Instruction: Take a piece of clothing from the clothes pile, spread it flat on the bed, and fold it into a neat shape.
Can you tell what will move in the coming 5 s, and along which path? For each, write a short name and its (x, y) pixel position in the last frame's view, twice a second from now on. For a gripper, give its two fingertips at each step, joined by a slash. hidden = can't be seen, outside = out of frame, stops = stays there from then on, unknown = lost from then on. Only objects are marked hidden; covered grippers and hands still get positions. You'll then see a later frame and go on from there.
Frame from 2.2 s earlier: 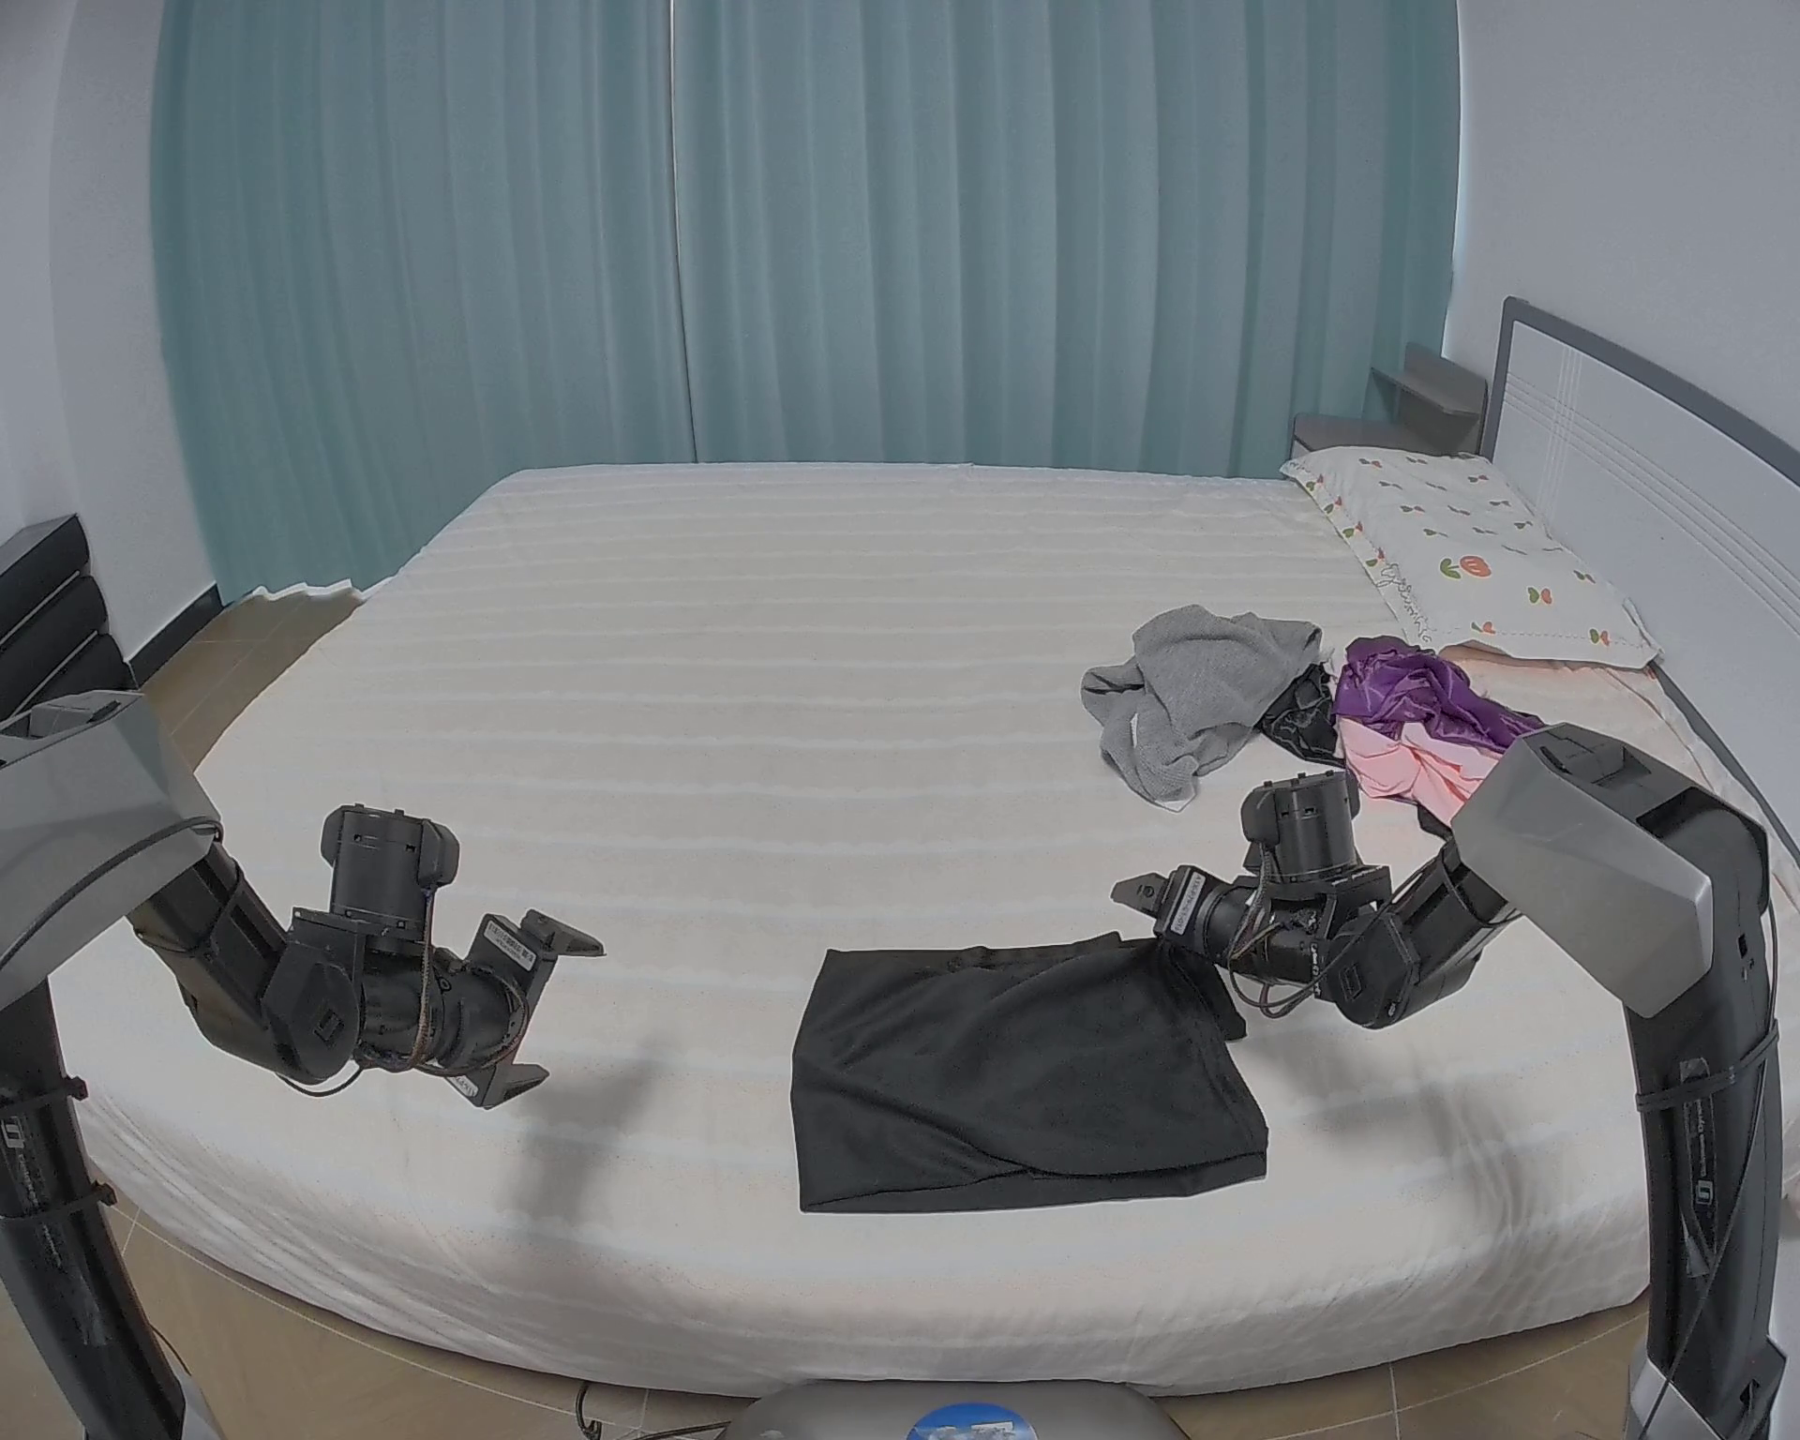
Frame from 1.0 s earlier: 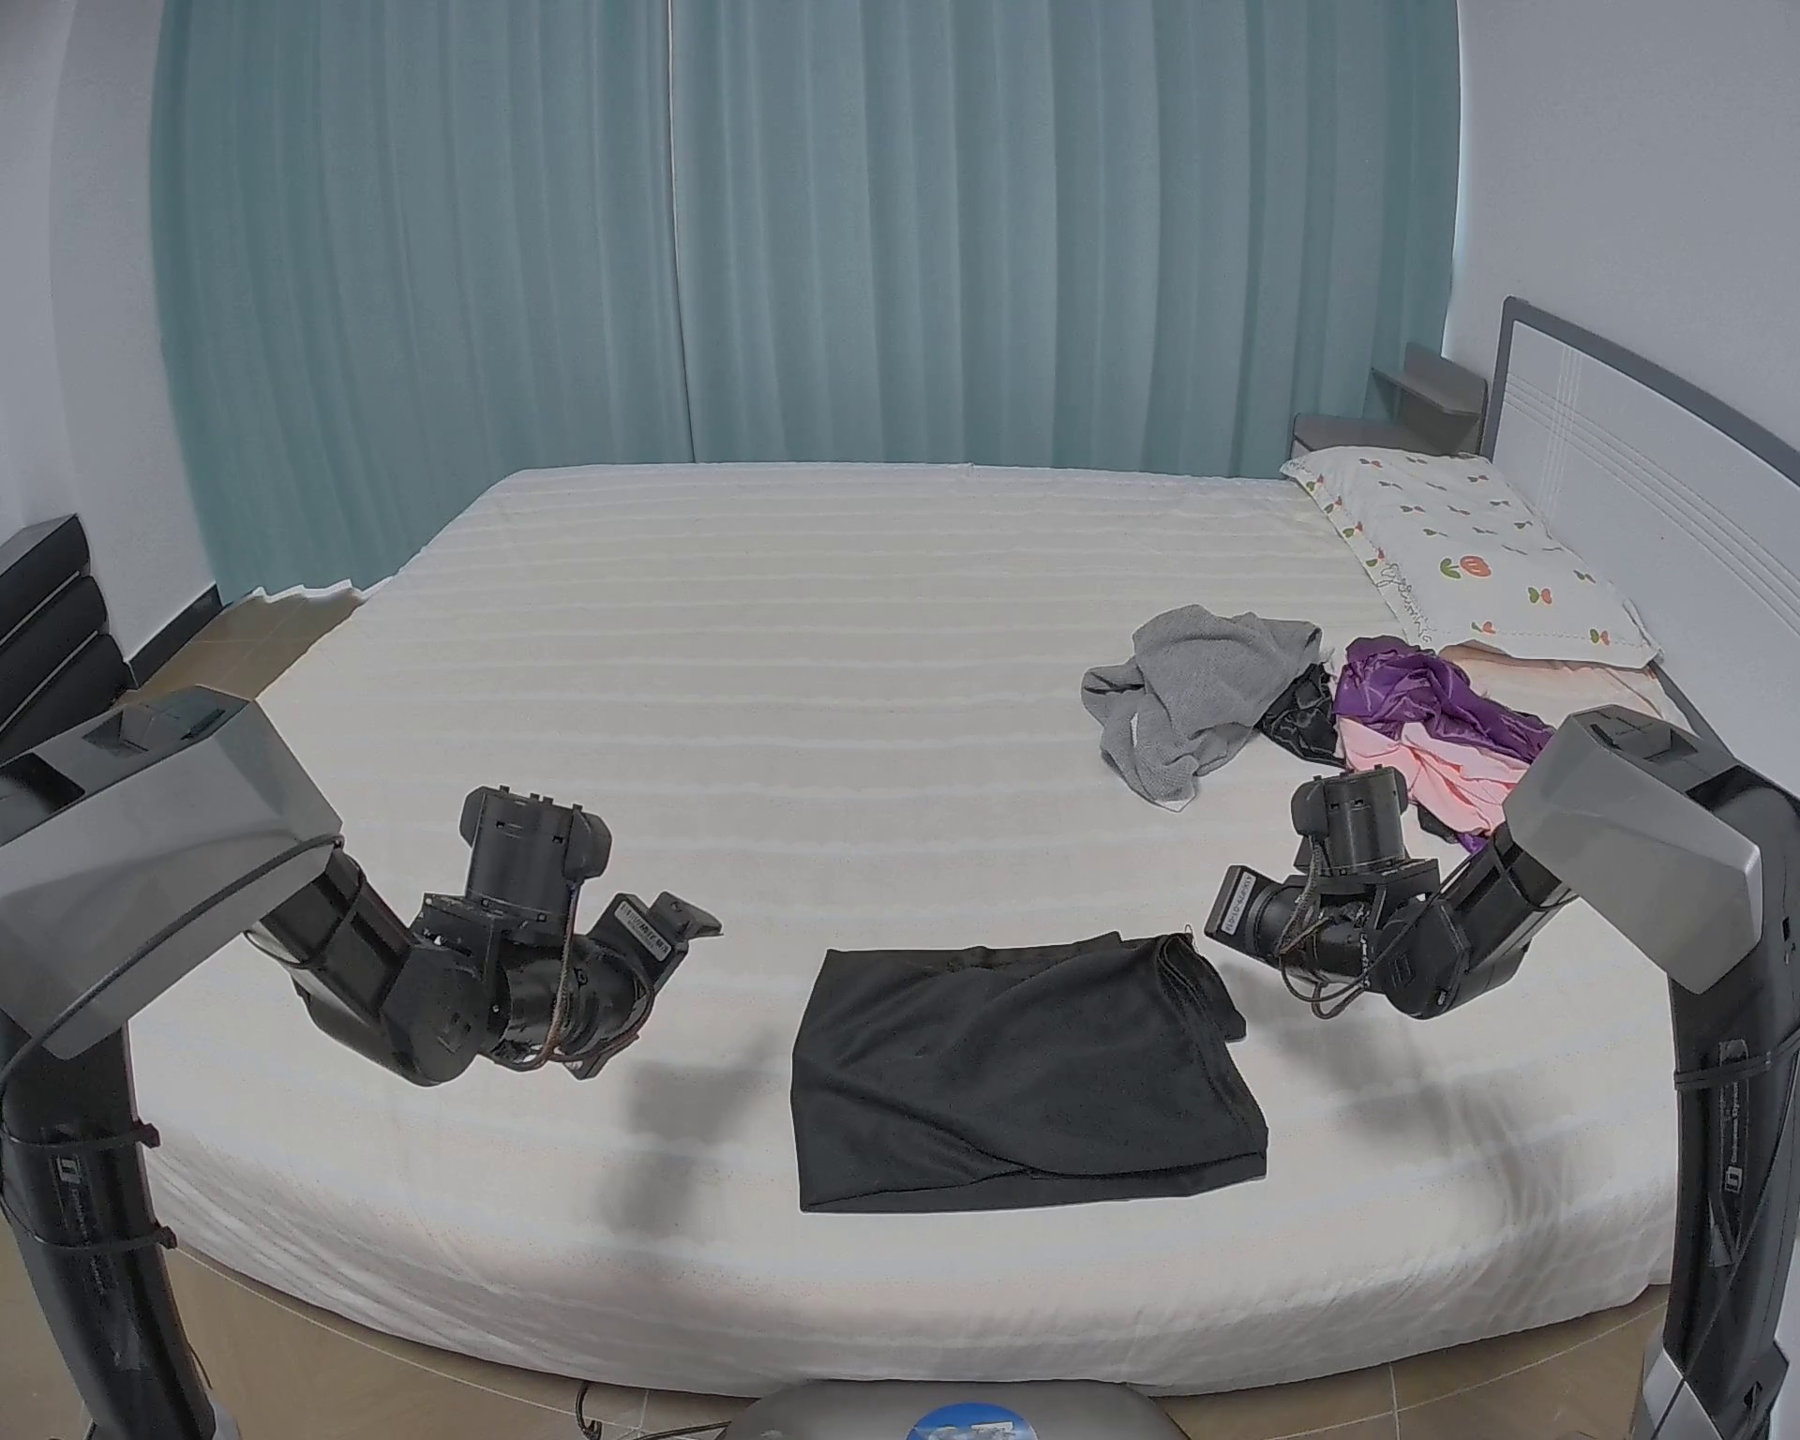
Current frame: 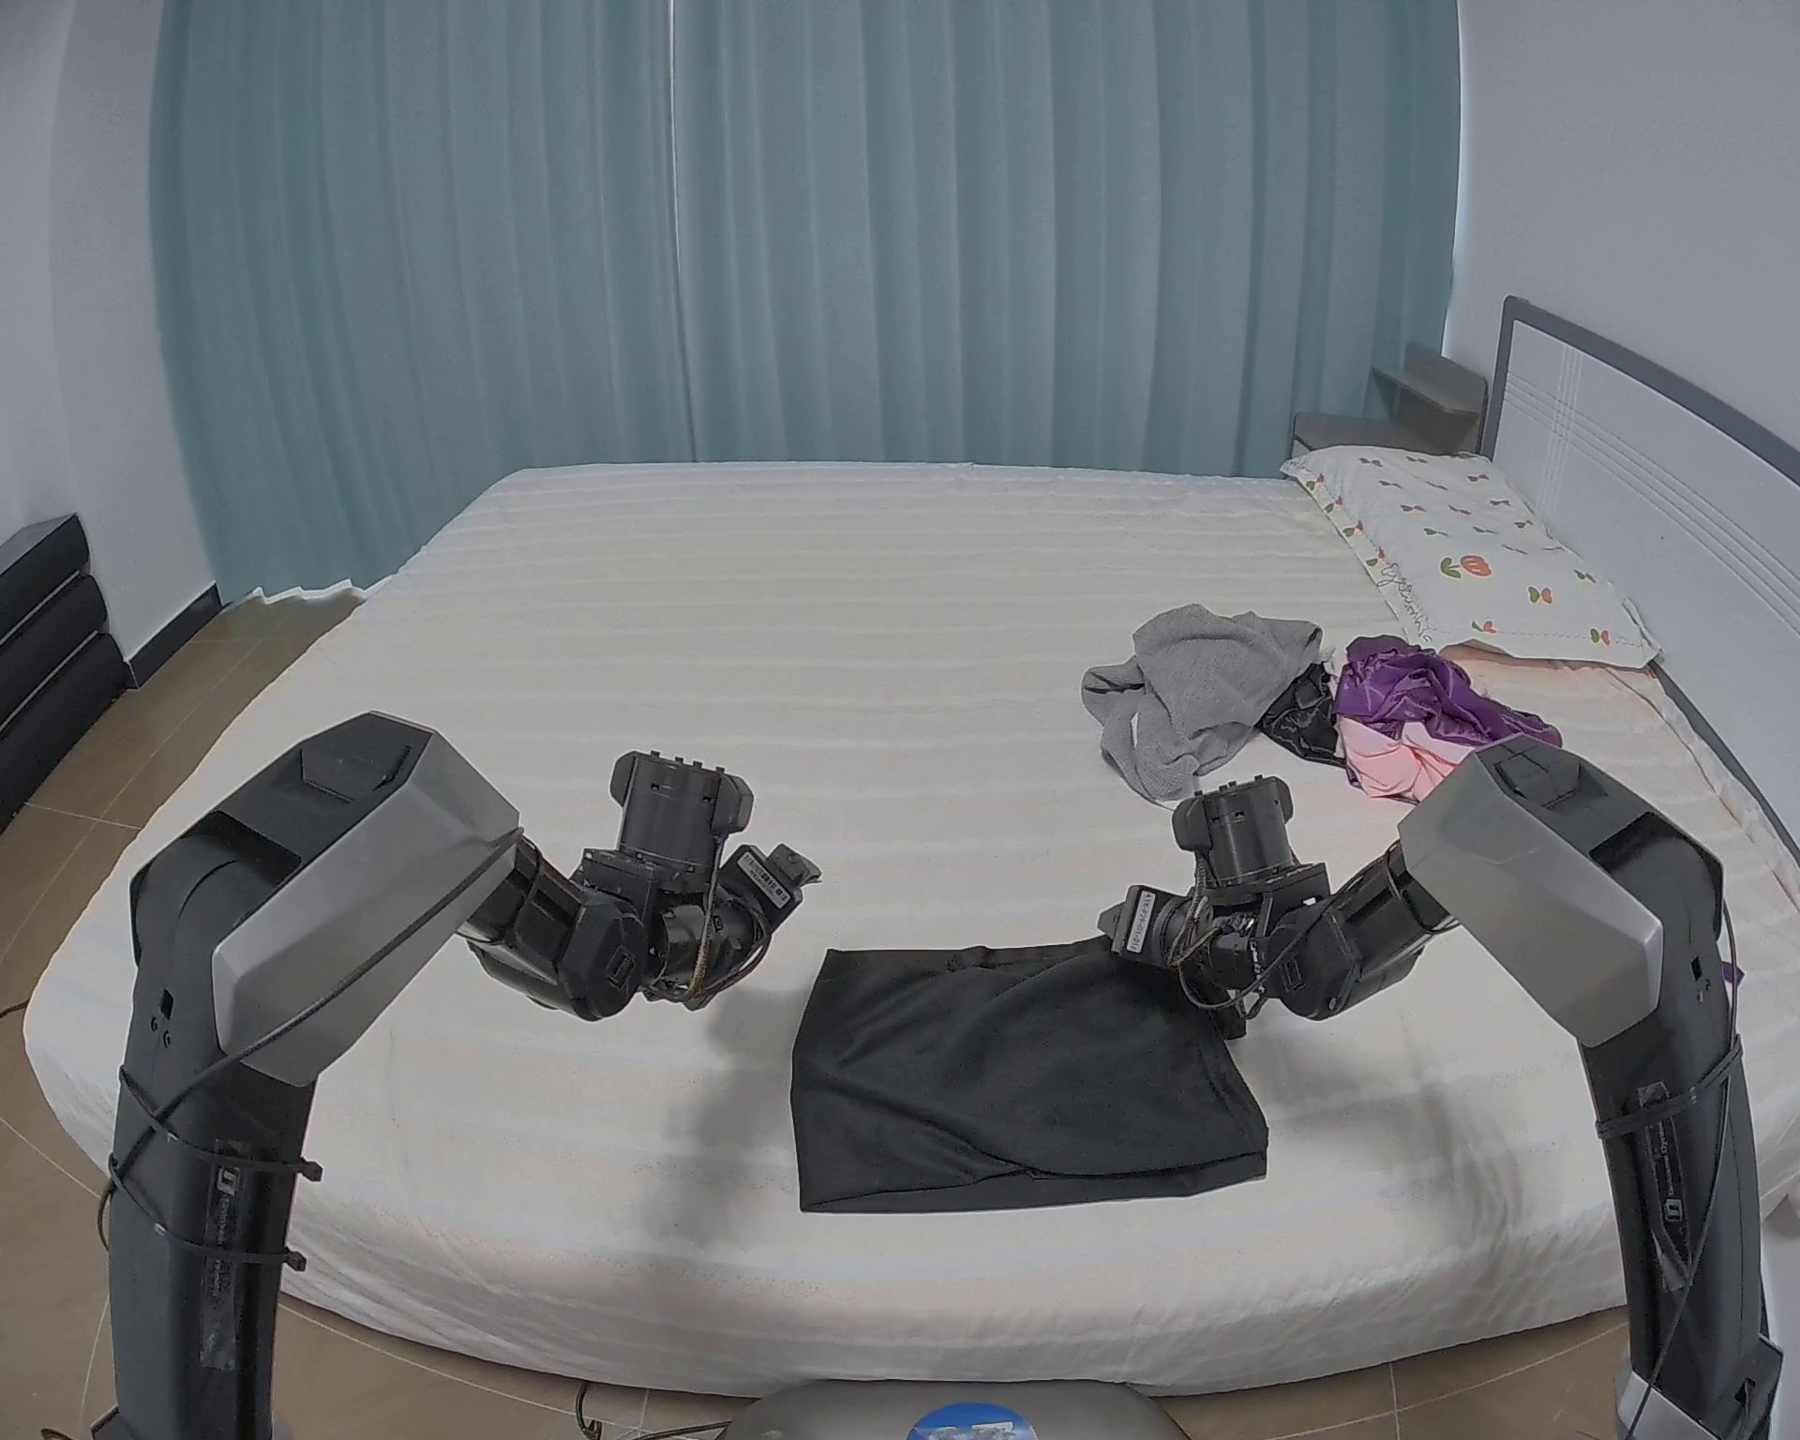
robot's left gripper: (727, 966)/(810, 878) (760, 975)/(846, 891) (773, 964)/(862, 889) (840, 950)/(845, 946) (804, 947)/(812, 940) (802, 980)/(876, 927) (812, 953)/(818, 949) (797, 952)/(803, 948) (790, 950)/(795, 945) (779, 951)/(785, 946) (742, 969)/(807, 917)
robot's right gripper: (1110, 922)/(1184, 943) (1182, 920)/(1187, 922) (1200, 918)/(1210, 923) (1152, 899)/(1246, 949) (1148, 900)/(1243, 950) (1139, 904)/(1235, 953) (1133, 907)/(1229, 955) (1103, 914)/(1196, 955) (1172, 934)/(1178, 936) (1201, 911)/(1207, 914) (1157, 904)/(1227, 940)

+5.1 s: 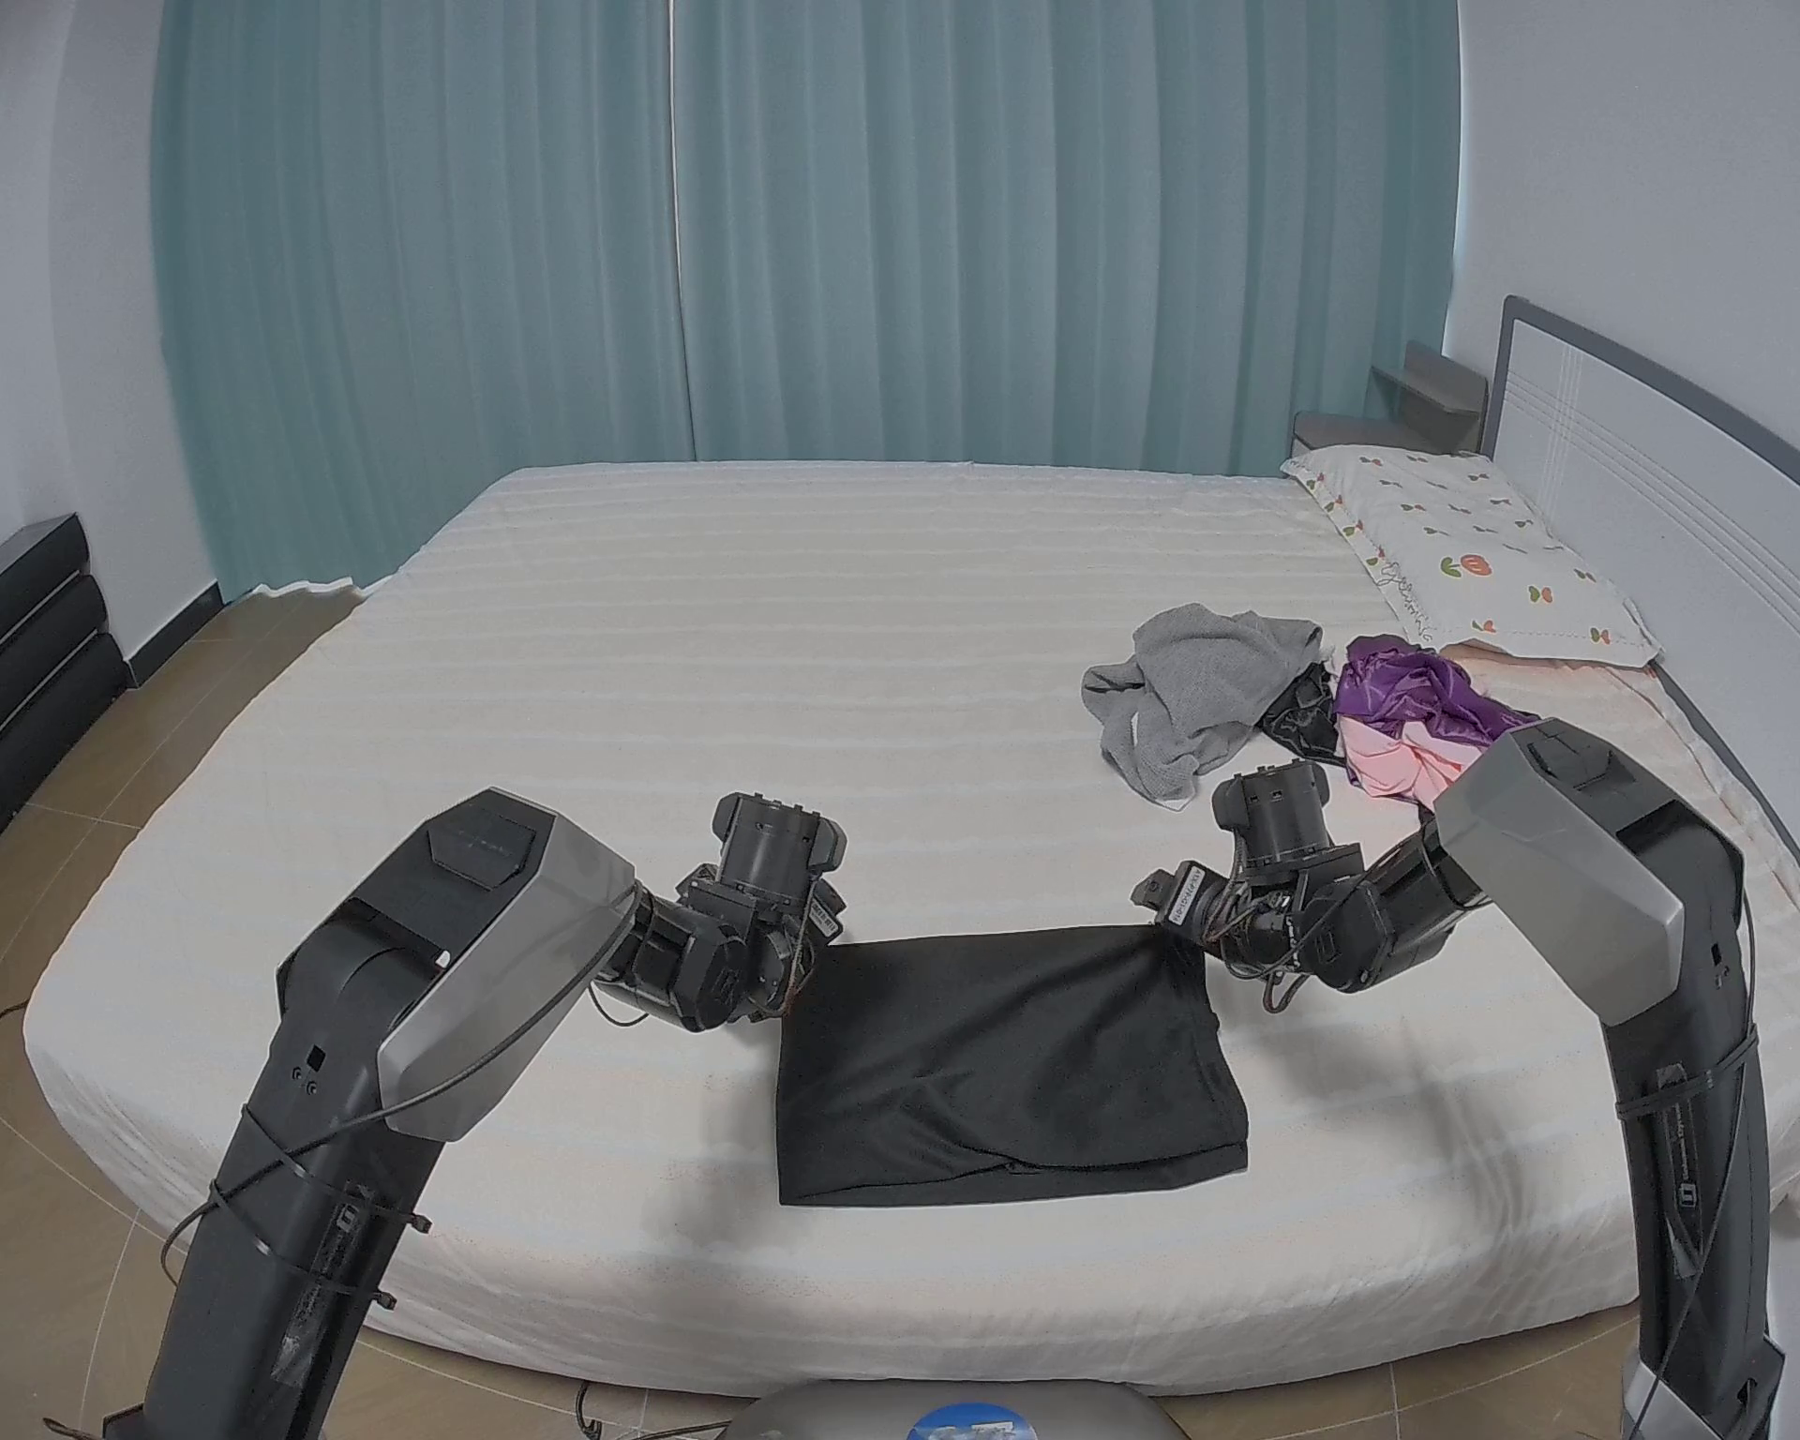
robot's left gripper: (731, 976)/(816, 906) (703, 1029)/(786, 940) (657, 1069)/(732, 967) (636, 1062)/(707, 958) stops
robot's right gripper: (1145, 898)/(1236, 947) (1173, 1012)/(1266, 1057) (1172, 1064)/(1257, 1094) (1250, 1112)/(1255, 1113) (1270, 1123)/(1275, 1123) (1225, 1084)/(1308, 1102) (1184, 922)/(1262, 967) (1155, 917)/(1226, 967) (1210, 912)/(1214, 916) (1185, 913)/(1232, 960) (1194, 934)/(1201, 941)

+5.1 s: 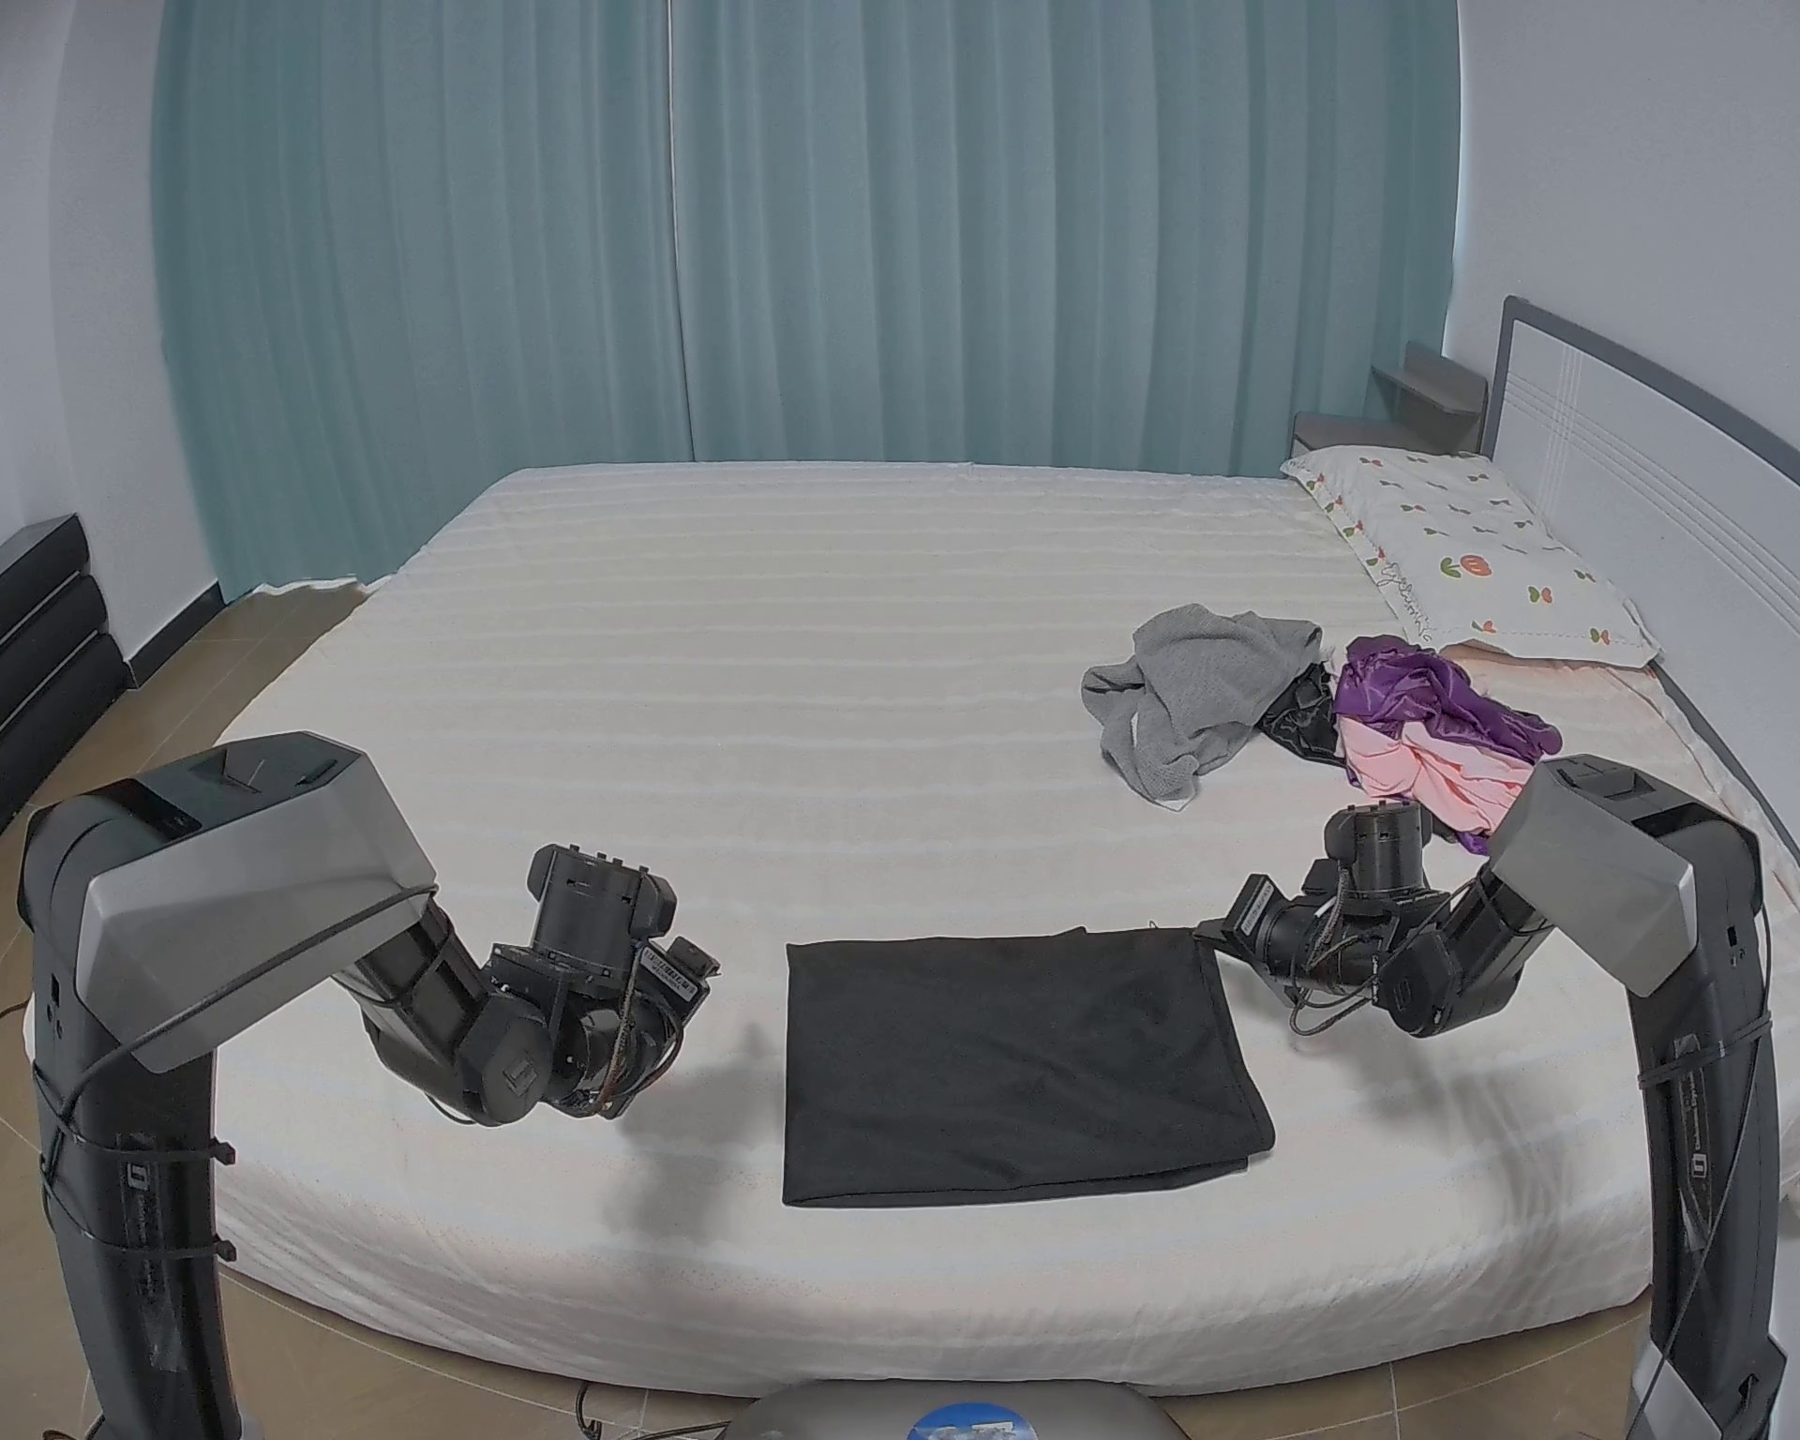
black folded garment: (1021, 1069) (1021, 1066) (1021, 1066) (1018, 1052) (1004, 1036) (976, 1032) (951, 1043) stops
robot's left gripper: (636, 1072)/(710, 971) (636, 1075)/(710, 974) (637, 1074)/(711, 973) (649, 1081)/(725, 981) (660, 1075)/(737, 974) (668, 1063)/(746, 961) (662, 1051)/(743, 954) (669, 1027)/(763, 950) (693, 1039)/(796, 983) (740, 1018)/(772, 1000) (737, 1013)/(744, 1008)
robot's right gripper: (1200, 933)/(1204, 937) (1214, 927)/(1217, 931) (1204, 896)/(1259, 968) (1256, 919)/(1302, 1009) (1280, 921)/(1314, 1019) (1279, 916)/(1312, 1013) (1276, 931)/(1309, 1026) (1273, 938)/(1308, 1032) (1264, 949)/(1302, 1040) stops

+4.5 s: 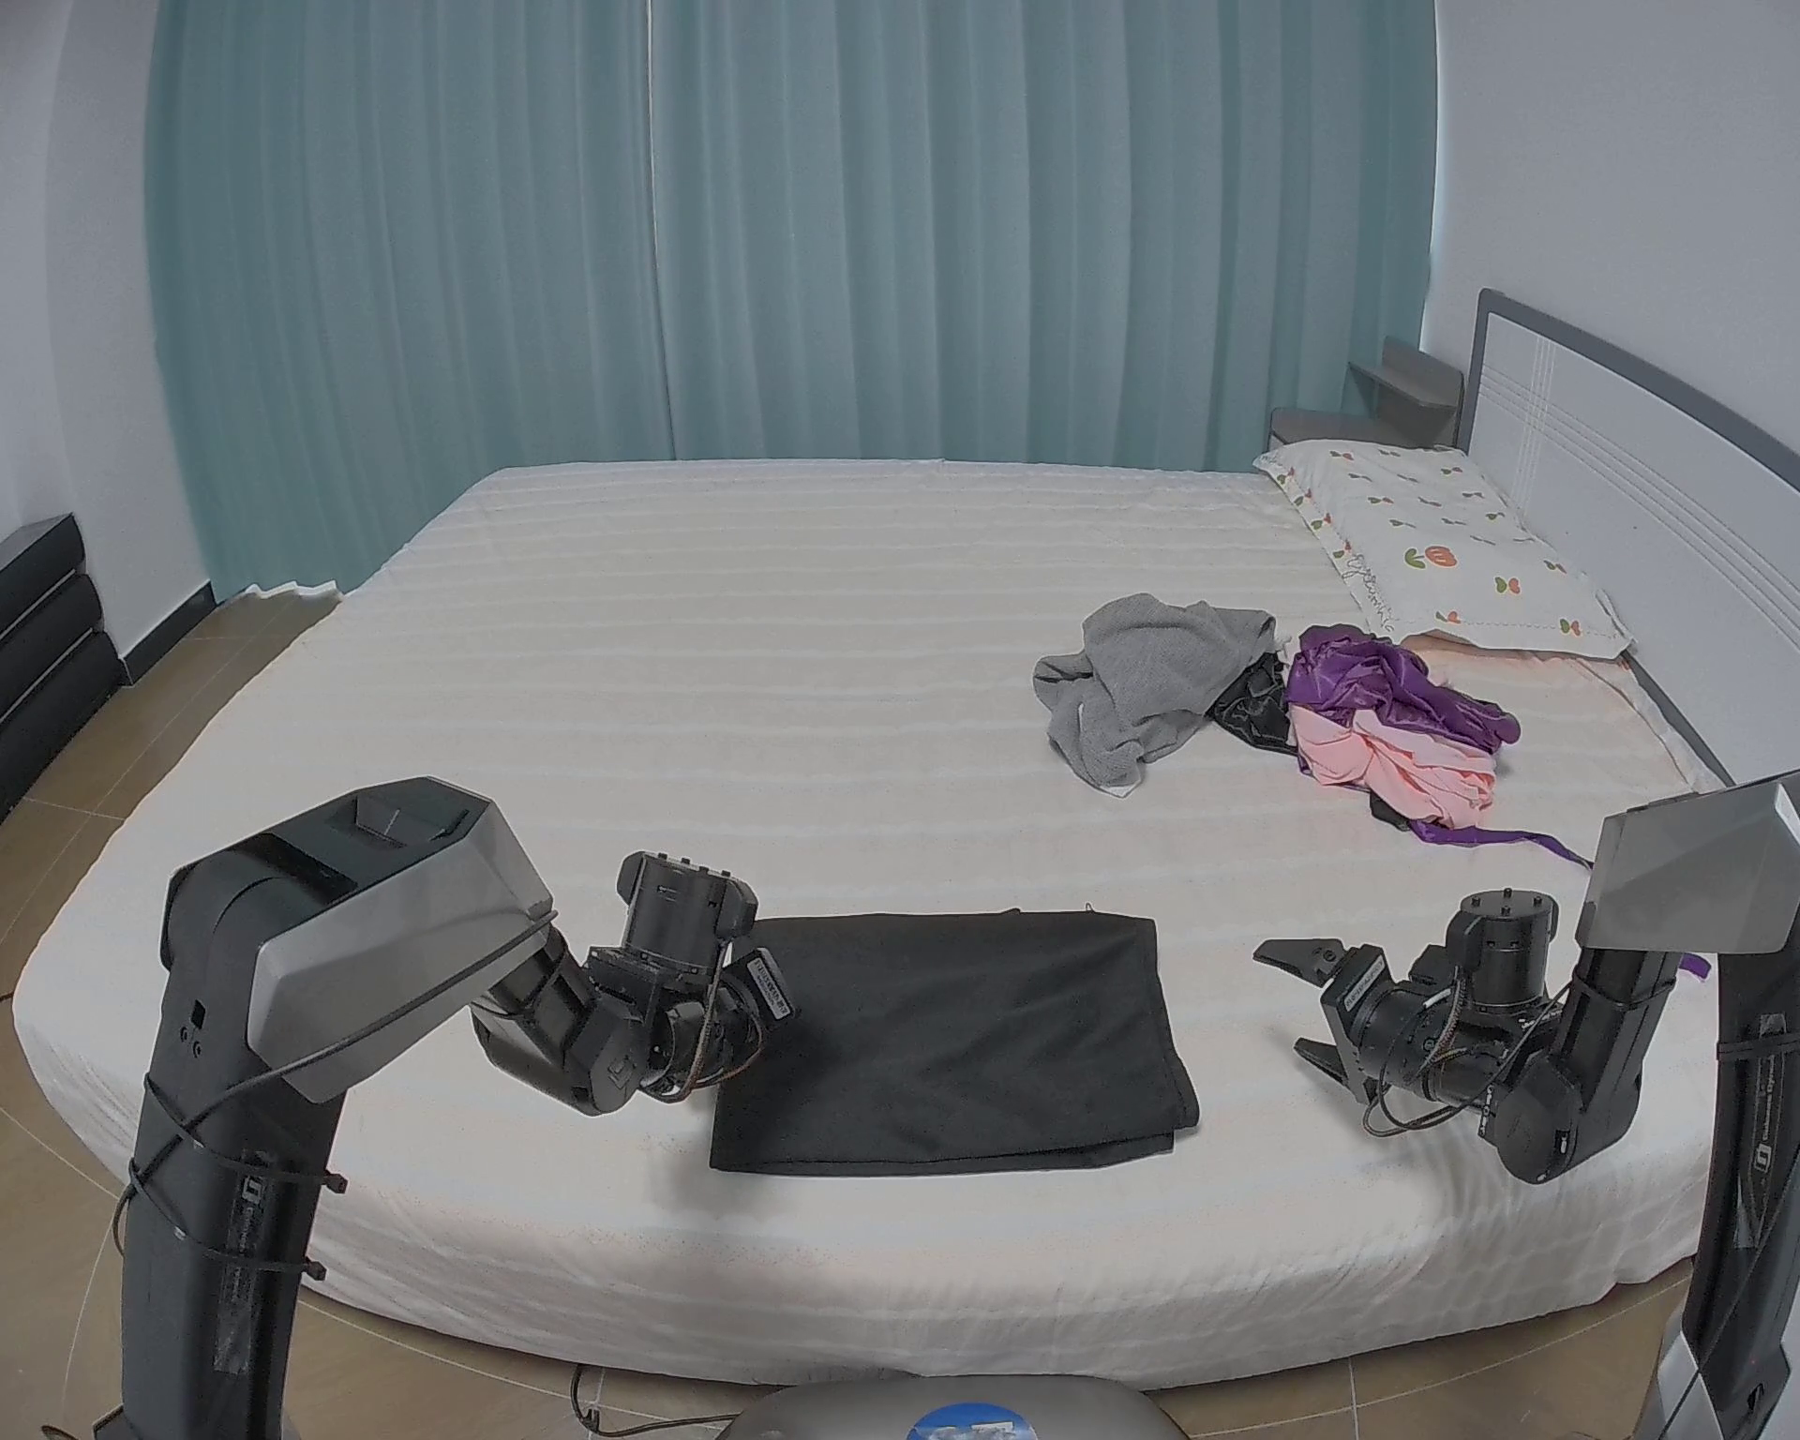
robot's left gripper: (740, 1018)/(772, 1000) (737, 1013)/(744, 1008) (730, 1017)/(737, 1012) (728, 1006)/(735, 1001) (722, 1004)/(728, 998) (713, 1002)/(719, 997) (712, 1000)/(718, 995) (712, 999)/(719, 994) (681, 1028)/(751, 971) (661, 1045)/(752, 970) (545, 959)/(611, 851)

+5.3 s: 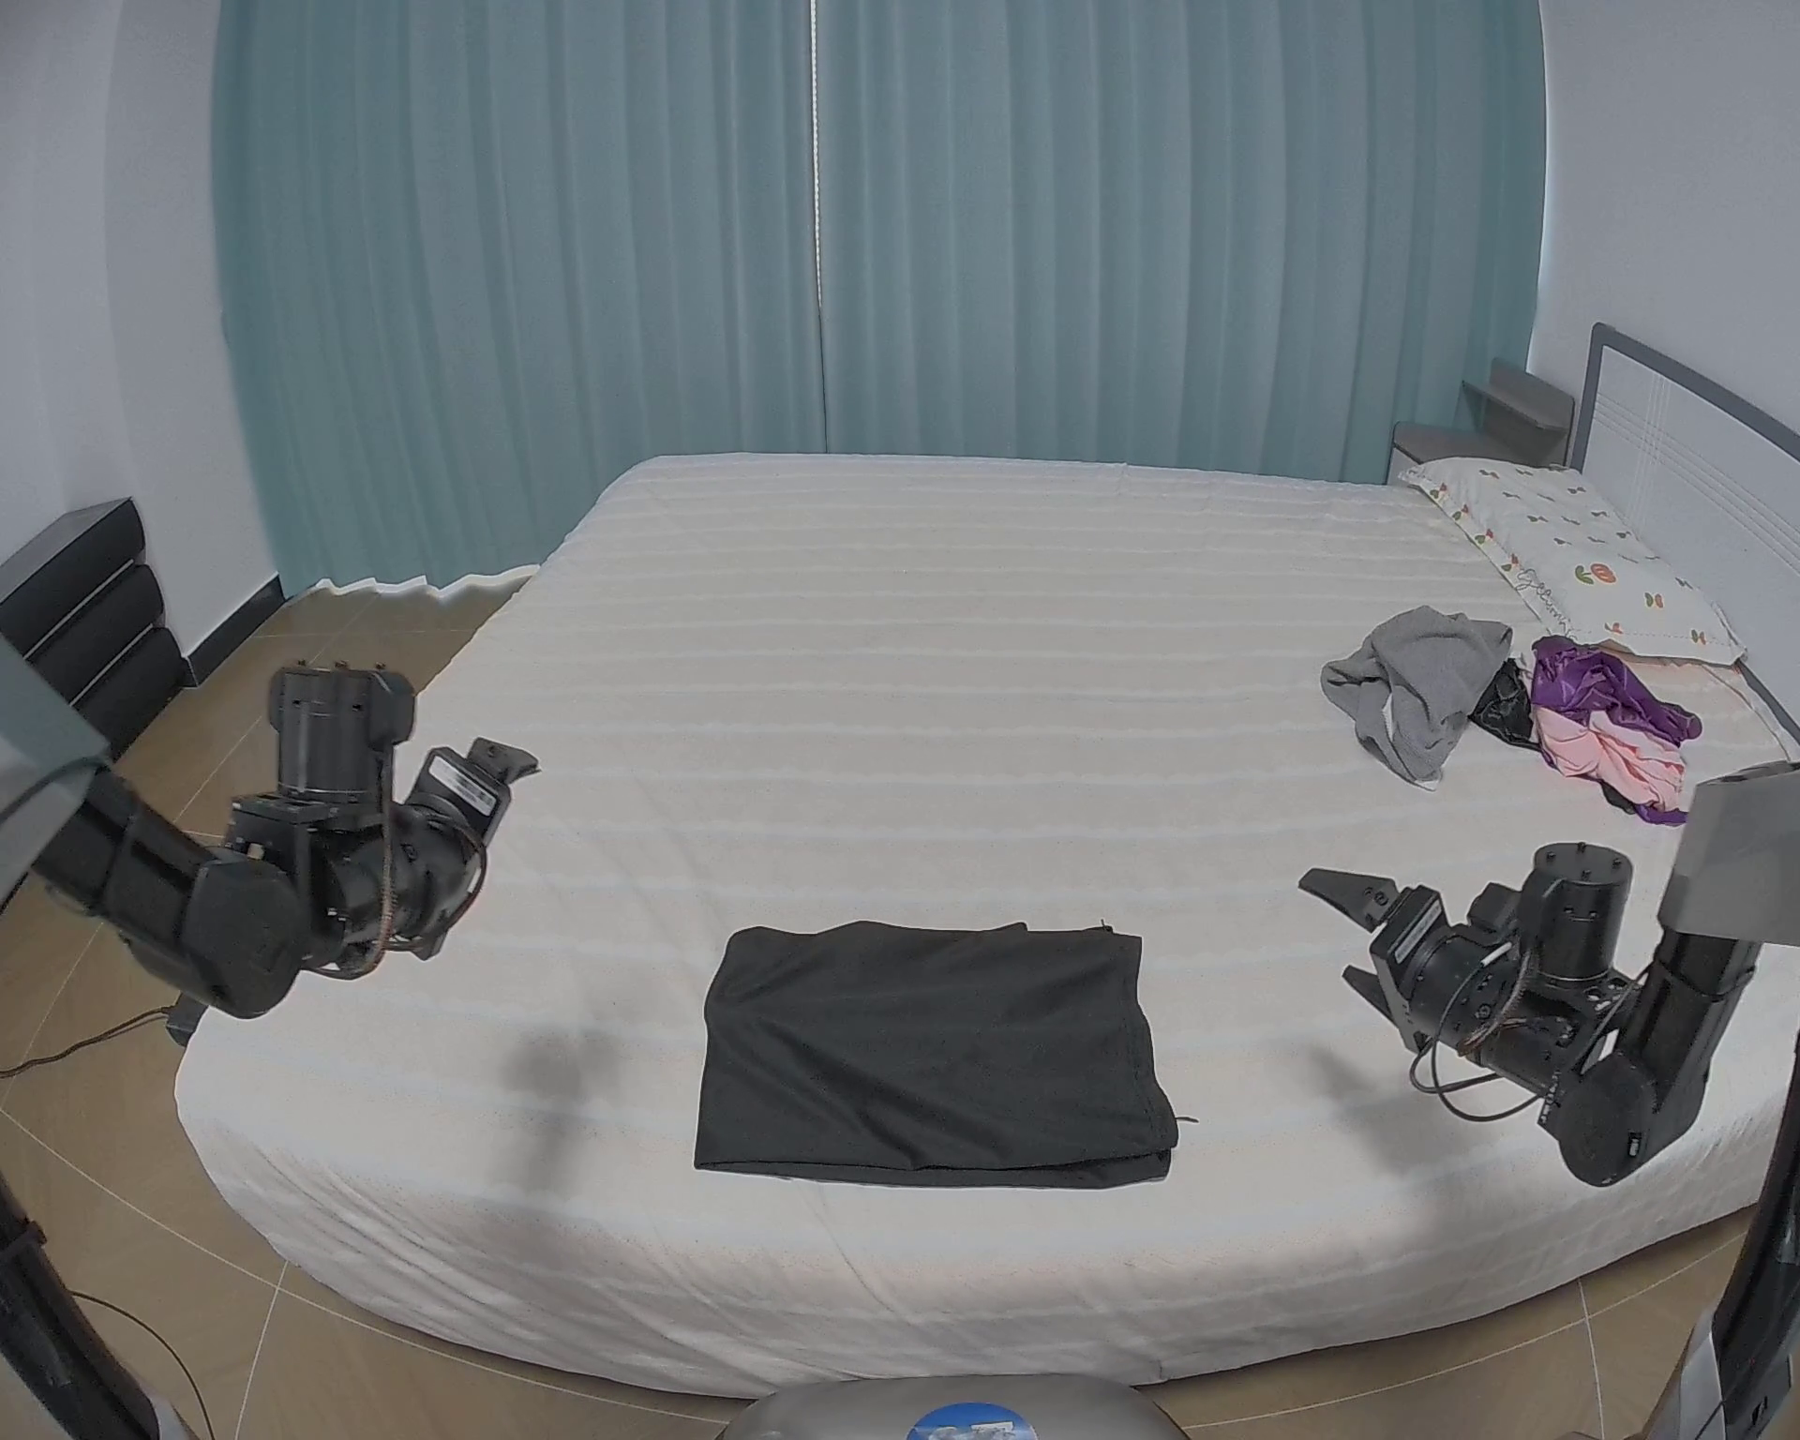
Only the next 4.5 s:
robot's left gripper: (464, 896)/(526, 771) (255, 823)/(313, 674) (22, 874)/(59, 764) outside outside outside/(104, 1179) (71, 1179)/(195, 1253) (80, 1194)/(204, 1260) stops
robot's right gripper: (1308, 883)/(1349, 974) (1491, 810)/(1537, 875) (1650, 1003)/(1706, 979) (1747, 1147)/outside outside (1757, 1143)/outside (1694, 1211)/(1795, 1121) (1762, 1145)/outside (1693, 1208)/outside (1681, 1220)/(1783, 1146)

